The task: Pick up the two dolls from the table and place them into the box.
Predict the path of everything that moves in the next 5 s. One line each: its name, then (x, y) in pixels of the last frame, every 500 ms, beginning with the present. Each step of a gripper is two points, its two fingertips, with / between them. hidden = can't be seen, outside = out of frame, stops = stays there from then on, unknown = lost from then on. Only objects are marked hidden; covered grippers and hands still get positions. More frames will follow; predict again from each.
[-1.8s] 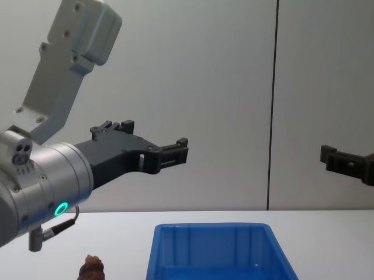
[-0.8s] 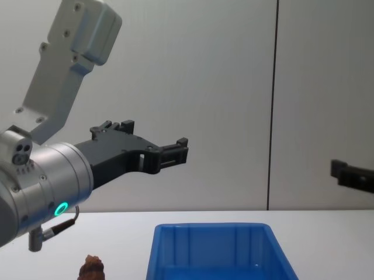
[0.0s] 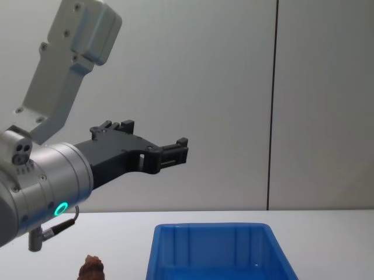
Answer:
robot's right gripper: outside outside outside outside outside outside (372, 209)/outside (299, 199)/(307, 196) (248, 224)/(254, 221) (213, 244)/(234, 230) (213, 245)/(247, 223)

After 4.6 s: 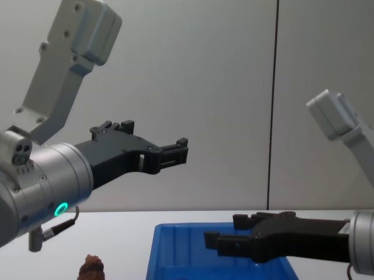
pink toy pig: hidden hidden hidden hidden hidden hidden hidden (360, 279) (362, 258) (319, 225) (275, 192)
robot's right gripper: (210, 245)/(234, 229) (220, 243)/(254, 222) (277, 247)/(312, 230) (329, 264)/(366, 249) outside outside outside outside outside/(372, 276) (322, 215)/(336, 211) (267, 207)/(280, 203)

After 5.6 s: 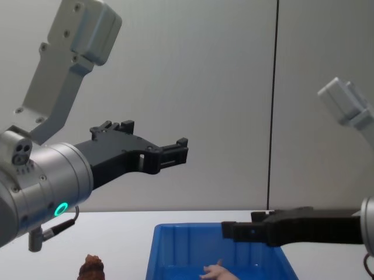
brown toy lion: (91, 279) (91, 279) (91, 279) (91, 279) (91, 279) (91, 279) (91, 279) (91, 279) (91, 279) (93, 279) (93, 270)
robot's left gripper: (131, 127)/(181, 145) (131, 127)/(181, 145) (131, 127)/(181, 145) (123, 132)/(174, 151) (83, 168)/(138, 184) (51, 223)/(109, 235) (50, 260)/(105, 272) (54, 266)/(105, 279) (70, 278)/outside outside (82, 273)/outside
robot's right gripper: (226, 236)/(253, 226) (238, 235)/(273, 222) (289, 233)/(324, 220) (311, 232)/(345, 220) (317, 231)/(352, 219) stops

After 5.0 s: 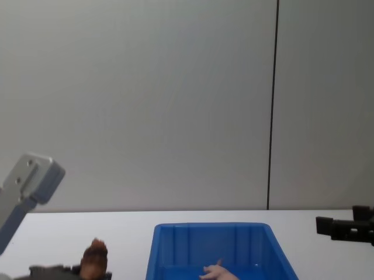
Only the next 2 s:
pink toy pig: (223, 279) (223, 279) (223, 279) (234, 279) (237, 279)
brown toy lion: (93, 270) (109, 210) (151, 175) (200, 241) (208, 264)
robot's left gripper: (82, 273)/outside (101, 206)/(123, 215) (142, 174)/(164, 183) (173, 178)/(204, 191) (181, 174)/(226, 192)

